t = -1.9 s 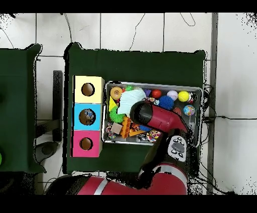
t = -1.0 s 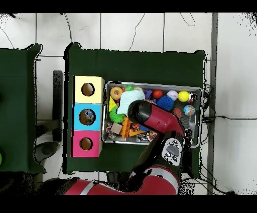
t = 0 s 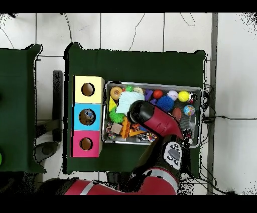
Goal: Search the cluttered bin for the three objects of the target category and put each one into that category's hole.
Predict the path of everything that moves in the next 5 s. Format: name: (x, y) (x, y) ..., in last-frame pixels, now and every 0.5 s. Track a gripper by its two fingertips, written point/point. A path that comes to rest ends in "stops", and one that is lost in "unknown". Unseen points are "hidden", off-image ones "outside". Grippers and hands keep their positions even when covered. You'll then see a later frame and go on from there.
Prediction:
light blue cloth: (131, 104) (131, 104) (132, 105) (136, 105) (147, 110) (154, 113) (159, 115) (163, 117) (169, 125) (172, 127) (172, 128)
red ball: (158, 94) (158, 94) (158, 94) (158, 94) (160, 95) (158, 96) (159, 97) (162, 97) (163, 101) (162, 98) (162, 96)
blue spiky ball: (165, 103) (165, 103) (165, 103) (166, 103) (171, 104) (174, 104) (176, 104) stops
purple spiky ball: hidden (161, 113) (162, 113) (164, 114) (175, 116) (181, 117) (183, 117) (186, 118) (190, 119) stops
gripper: (143, 111)/(147, 117) (144, 115)/(144, 115) (145, 116)/(145, 116) (156, 119)/(156, 119) (171, 122)/(171, 122) (177, 123)/(177, 123) (182, 124)/(182, 124) (185, 124)/(185, 124) (192, 125)/(192, 125) stops

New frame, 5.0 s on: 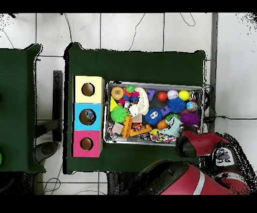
light blue cloth: (172, 128) (172, 128) (171, 126) (171, 126) (170, 125) (166, 123) (161, 122) stops
black, white and red ball: (194, 96) (194, 96) (198, 84) (185, 59) hidden (174, 46) stops
globe ball: (192, 106) (192, 106) (196, 104) (195, 98) (194, 95) stops
purple spiky ball: (190, 118) (190, 118) (191, 116) (191, 115) (191, 115) (189, 114) (187, 114) stops
gripper: (192, 124)/(192, 124) (192, 124)/(192, 124) (192, 124)/(192, 124) (191, 124)/(192, 124) (191, 124)/(192, 124) (185, 120)/(189, 122) (180, 119)/(186, 122) (180, 120)/(187, 123) (183, 123)/(189, 127) (181, 118)/(188, 122) (168, 111)/(174, 115)

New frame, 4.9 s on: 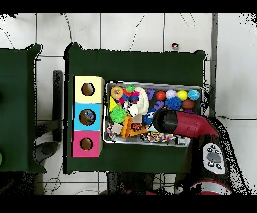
light blue cloth: (160, 122) (160, 122) (160, 122) (160, 122) (160, 122) (163, 122) (166, 123) (169, 124) (173, 125) (179, 127) (184, 127)
cream cloth: (140, 102) (140, 102) (140, 102) (140, 102) (140, 102) (140, 102) (140, 102) (142, 102) (150, 102) (163, 103) (170, 104)
gripper: (169, 111)/(175, 116) (160, 105)/(166, 109) (154, 100)/(160, 105) (142, 95)/(147, 100) (133, 91)/(138, 97) (132, 100)/(137, 106) (133, 106)/(137, 111) (136, 106)/(141, 111) (149, 114)/(154, 119) (166, 118)/(172, 122) (176, 114)/(182, 118)

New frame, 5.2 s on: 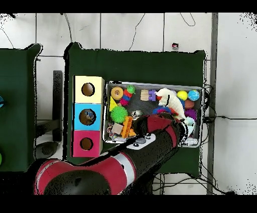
light blue cloth: (186, 127) hidden hidden hidden hidden hidden hidden hidden hidden (175, 128) (175, 128)
cream cloth: (172, 104) (175, 104) (176, 103) (174, 103) (172, 103) (169, 102) (167, 104) (167, 105) (167, 106) stops
gripper: (180, 115)/(186, 119) (188, 119)/(194, 124) (186, 116)/(191, 121) (184, 115)/(189, 121) (180, 113)/(184, 119) (172, 115)/(177, 121) (162, 122)/(168, 128) (165, 129)/(171, 134) (170, 116)/(176, 121) (174, 95)/(179, 100) (169, 92)/(174, 98)

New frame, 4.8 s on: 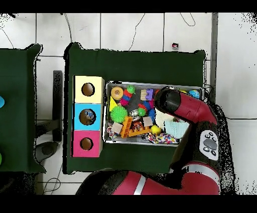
gripper: (171, 93)/(176, 99) (165, 90)/(170, 96) (162, 90)/(167, 96) (155, 107)/(160, 112) (157, 119)/(163, 124) (163, 104)/(168, 108) (164, 102)/(169, 107) (166, 108)/(171, 114) (170, 111)/(170, 112) (170, 112)/(170, 112) (168, 113)/(168, 113)

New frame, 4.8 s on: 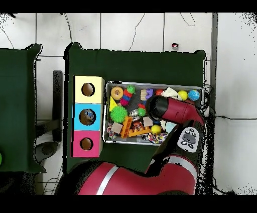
cream cloth: (169, 106) (166, 109) (161, 112) (157, 115) (156, 121) (157, 126) (158, 128) (161, 130) (167, 135) (169, 138) (169, 139)
gripper: (170, 111)/(170, 111) (163, 116)/(163, 116) (159, 115)/(159, 115) (159, 112)/(159, 112) (161, 117)/(161, 117) (165, 120)/(165, 120) (166, 122)/(166, 122) (171, 123)/(171, 123) (176, 130)/(176, 130) (179, 134)/(179, 134) (180, 133)/(180, 133)

